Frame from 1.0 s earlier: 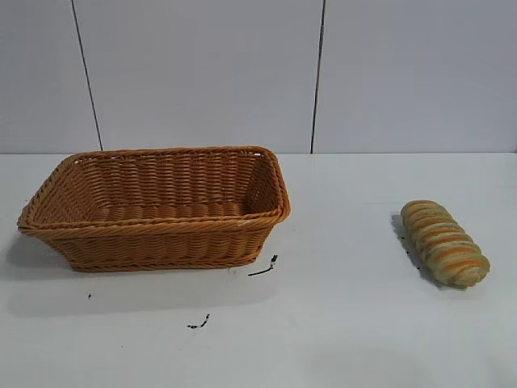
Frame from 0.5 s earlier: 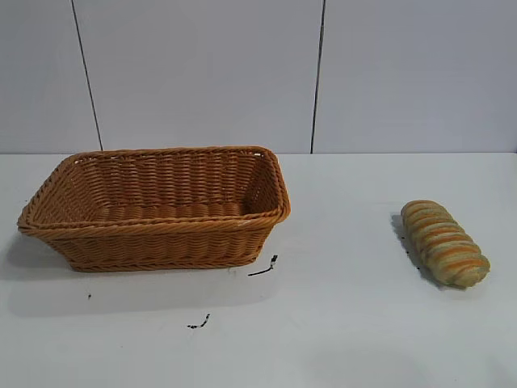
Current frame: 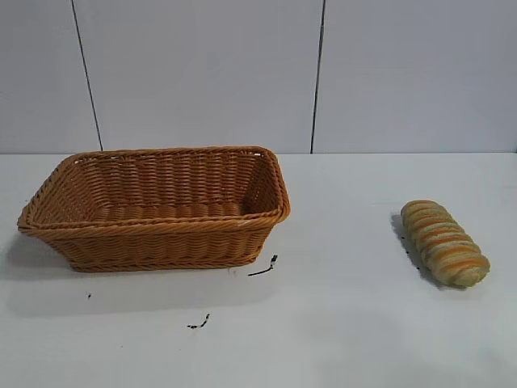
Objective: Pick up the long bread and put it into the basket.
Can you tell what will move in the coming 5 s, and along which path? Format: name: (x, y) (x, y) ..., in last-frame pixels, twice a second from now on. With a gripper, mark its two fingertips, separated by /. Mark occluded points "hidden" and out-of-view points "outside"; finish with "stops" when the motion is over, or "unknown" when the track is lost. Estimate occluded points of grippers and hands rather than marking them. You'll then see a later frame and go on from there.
long striped bread: (444, 243) (444, 243) (444, 243) (444, 243) (444, 243) (446, 244) (412, 199) (349, 120) (282, 81) (206, 131) (154, 165)
black robot gripper: outside outside (466, 166)/(515, 163) (427, 187)/(509, 183) (411, 239)/(488, 235) (421, 251)/(471, 244) (396, 208)/(429, 198) (337, 131)/(367, 120) (275, 95)/(299, 83) (208, 146)/(223, 134) (162, 182)/(170, 170)

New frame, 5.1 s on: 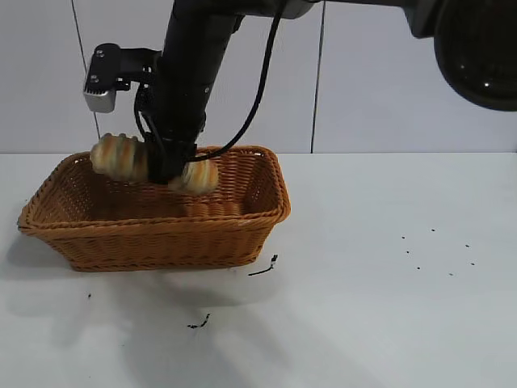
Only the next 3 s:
long striped bread: (154, 165) (129, 209) (125, 223) stops
black robot gripper: (162, 183)/(170, 171) (157, 181)/(171, 164) (185, 70)/(255, 68) (280, 60)/(341, 58) (376, 51)/(427, 49) (471, 42)/(514, 39) outside

